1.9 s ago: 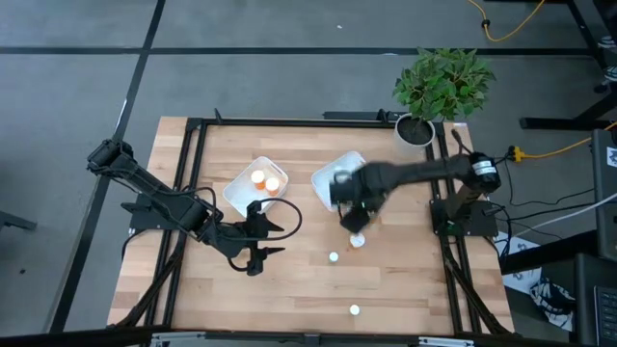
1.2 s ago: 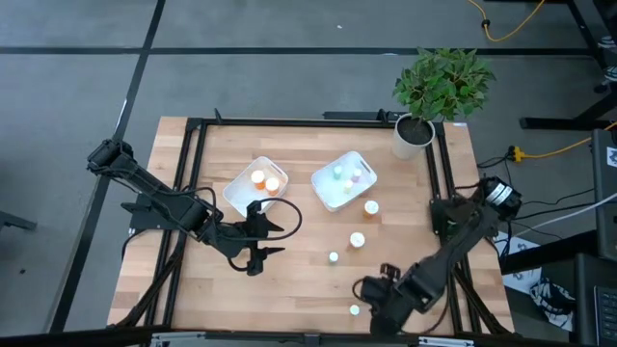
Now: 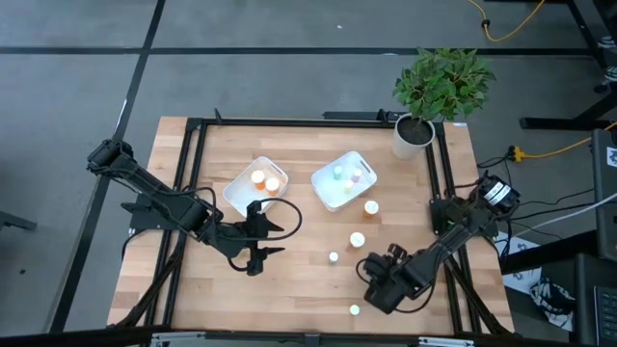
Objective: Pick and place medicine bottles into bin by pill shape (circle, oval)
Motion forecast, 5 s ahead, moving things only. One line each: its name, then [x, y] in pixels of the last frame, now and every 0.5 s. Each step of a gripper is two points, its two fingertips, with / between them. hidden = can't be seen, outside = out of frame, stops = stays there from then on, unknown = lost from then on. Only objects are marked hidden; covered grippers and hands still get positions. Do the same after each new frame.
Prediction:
orange pill bottle with white cap: [356, 241] [356, 241] hidden hidden [324, 227] [319, 224] stops
robot's right gripper: [371, 278]/[376, 268] [370, 257]/[376, 248] [357, 249]/[360, 238] [342, 242]/[346, 231] [328, 234]/[331, 224] [322, 229]/[326, 219] [325, 230]/[329, 219] [373, 228]/[377, 218] [402, 226]/[407, 216] [396, 226]/[402, 218] [389, 206]/[397, 200]

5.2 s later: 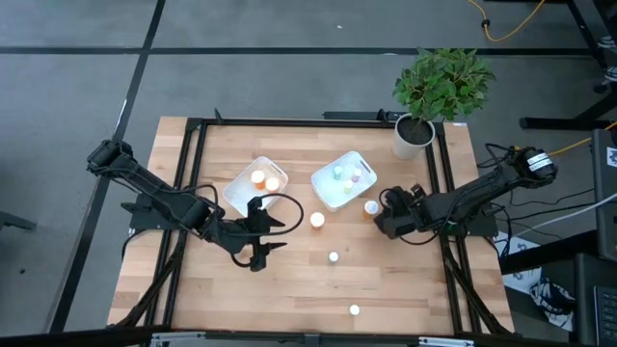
orange pill bottle with white cap: [370, 209] [364, 214] [358, 219] [350, 224] [337, 230] [322, 238] [312, 244] stops
robot's left gripper: [285, 226]/[287, 242] [285, 226]/[287, 243] [285, 226]/[287, 243] [285, 226]/[287, 243] [285, 226]/[287, 243] [285, 226]/[287, 243] [285, 226]/[287, 243] [286, 226]/[287, 243] [289, 224]/[291, 241] [305, 226]/[309, 241] [315, 234]/[318, 249]
robot's right gripper: [383, 205]/[391, 199] [376, 200]/[384, 193] [368, 209]/[374, 201] [358, 220]/[363, 212] [343, 226]/[348, 218] [326, 233]/[331, 225] [320, 239]/[324, 230] [340, 232]/[346, 223] [376, 242]/[380, 232] [381, 246]/[385, 234] [382, 245]/[386, 234]

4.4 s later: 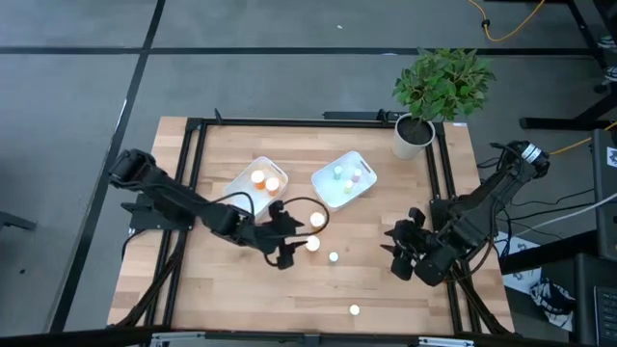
orange pill bottle with white cap: [312, 244] [312, 244] [312, 244] [312, 244] [312, 244] [313, 243] [313, 242] [313, 242] [313, 241] [297, 230] [261, 200]
robot's left gripper: [304, 226]/[308, 242] [314, 235]/[316, 250] [319, 230]/[321, 247] [314, 227]/[319, 245] [308, 230]/[312, 248] [309, 232]/[313, 250] [310, 231]/[315, 250] [313, 232]/[317, 250] [314, 233]/[318, 246] [300, 227]/[304, 239] [258, 189]/[265, 198]

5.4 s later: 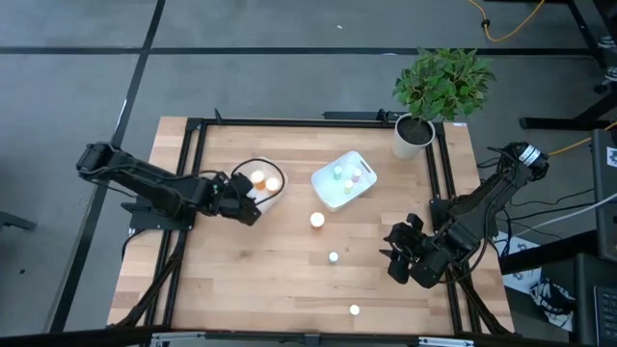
robot's left gripper: [248, 190]/[256, 198] [248, 189]/[255, 196] [247, 190]/[256, 198] [246, 187]/[257, 198] [275, 186]/[284, 199] [302, 215]/[307, 231] [316, 209]/[320, 226] [317, 212]/[320, 232] [318, 206]/[322, 226] stops

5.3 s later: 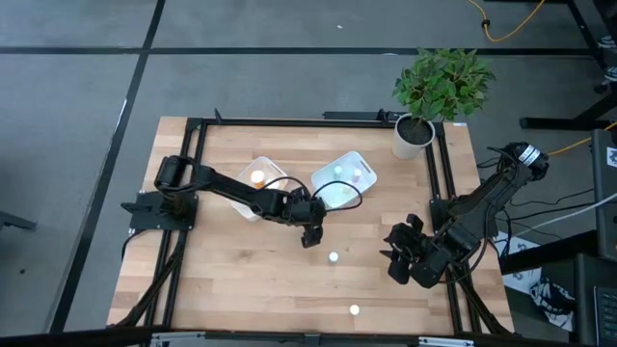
robot's left gripper: [316, 208]/[321, 228] [318, 212]/[321, 225] [293, 200]/[297, 211] [264, 192]/[268, 202] [258, 185]/[264, 194] [258, 189]/[263, 198] [259, 187]/[266, 199] [271, 184]/[279, 196] [272, 220]/[270, 239] [258, 210]/[257, 228] [244, 189]/[243, 205]

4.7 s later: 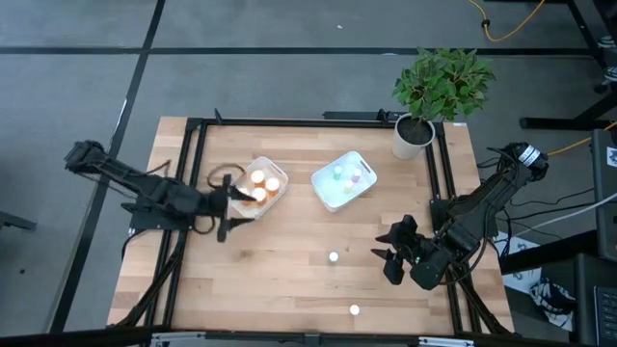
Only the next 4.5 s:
robot's left gripper: [257, 202]/[256, 220] [238, 186]/[236, 202] [244, 194]/[242, 210] [245, 197]/[242, 213] stops
robot's right gripper: [372, 251]/[376, 240] [370, 247]/[374, 236] [370, 248]/[374, 237] [370, 248]/[374, 237] [370, 248]/[374, 237] [362, 242]/[367, 231] [344, 263]/[346, 251] [341, 265]/[343, 254] [337, 263]/[338, 252] [333, 264]/[333, 252]

